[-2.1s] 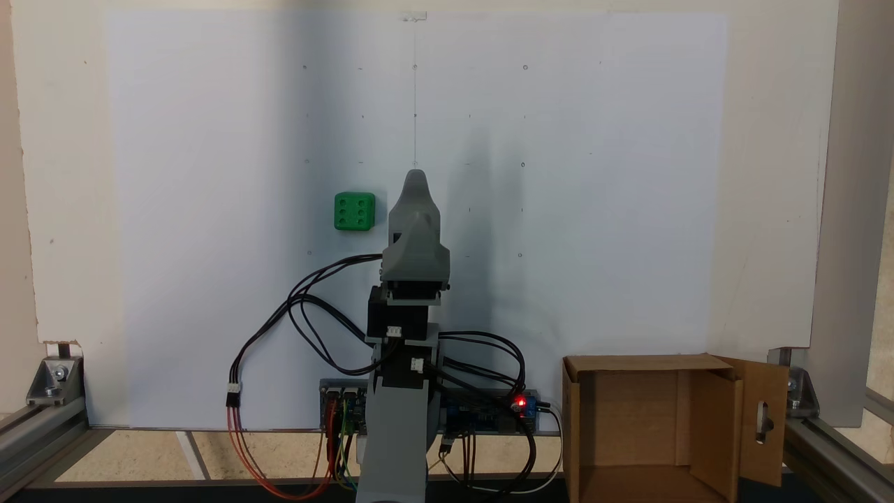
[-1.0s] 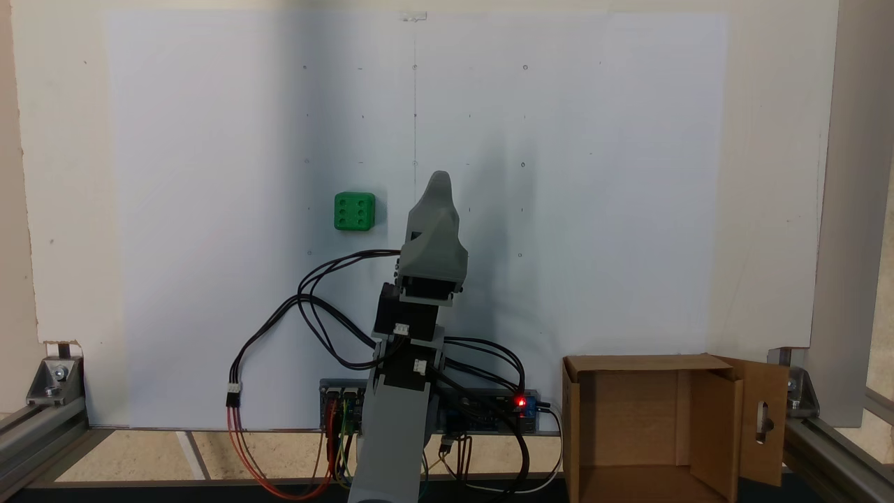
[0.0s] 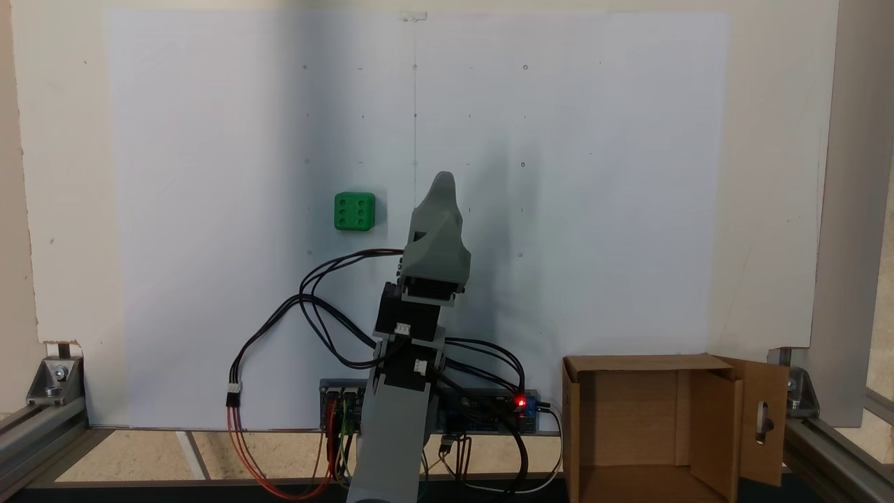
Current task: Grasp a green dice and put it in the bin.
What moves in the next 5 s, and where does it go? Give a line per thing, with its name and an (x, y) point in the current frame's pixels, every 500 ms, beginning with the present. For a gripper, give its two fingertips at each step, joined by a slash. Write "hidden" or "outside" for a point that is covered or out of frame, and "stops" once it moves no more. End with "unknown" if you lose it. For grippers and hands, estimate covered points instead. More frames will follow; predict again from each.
grey robot gripper: (451, 211)/(446, 175) (452, 201)/(447, 171) (438, 157)/(437, 158) (388, 133)/(389, 147) (373, 164)/(375, 195) (338, 166)/(342, 228) (337, 166)/(339, 229) (349, 173)/(349, 235) stops

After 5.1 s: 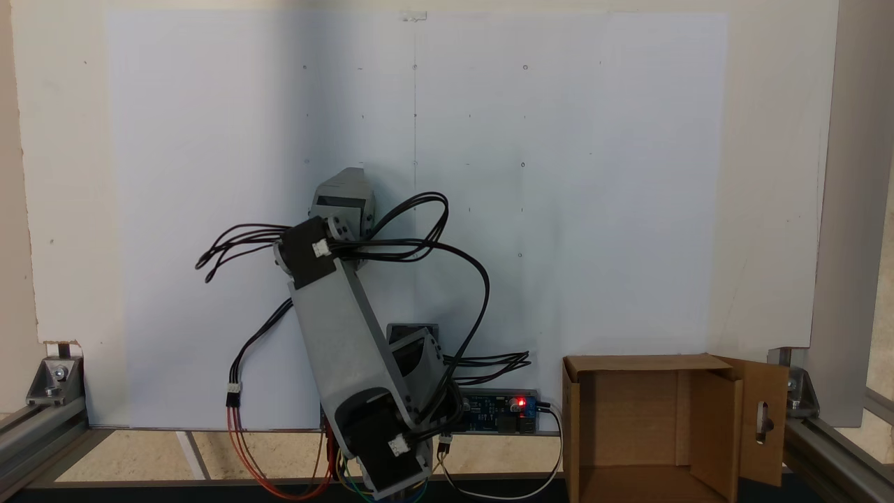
green dice: hidden hidden hidden hidden hidden hidden (627, 411) (650, 399) (640, 404) (633, 408) (633, 408)
grey robot gripper: (355, 170)/(348, 232) (362, 168)/(353, 231) (361, 171)/(353, 231) (359, 184)/(353, 231) (420, 241)/(407, 271) (524, 321)/(497, 338) (627, 400)/(587, 404) (674, 412)/(622, 421) (742, 304)/(698, 329) (489, 133)/(482, 148) (414, 128)/(414, 135)

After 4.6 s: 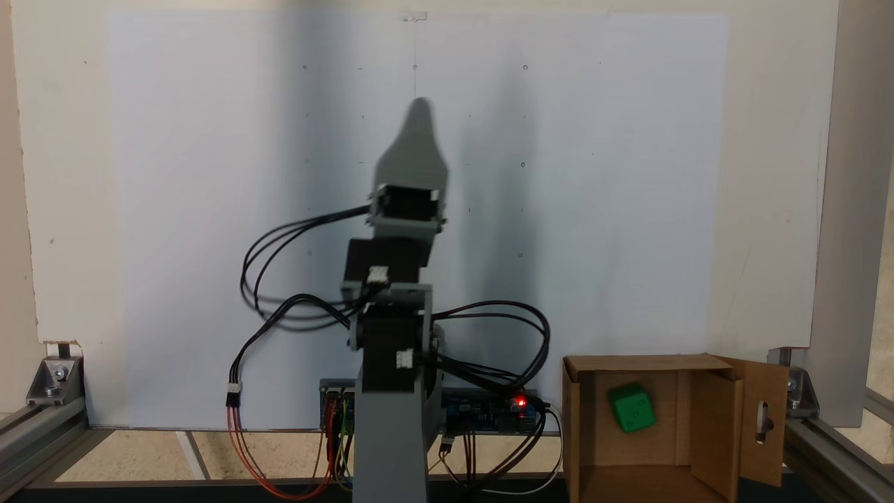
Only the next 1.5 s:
grey robot gripper: (422, 99)/(422, 110) (412, 136)/(412, 141) (424, 175)/(422, 156) (435, 215)/(432, 171)

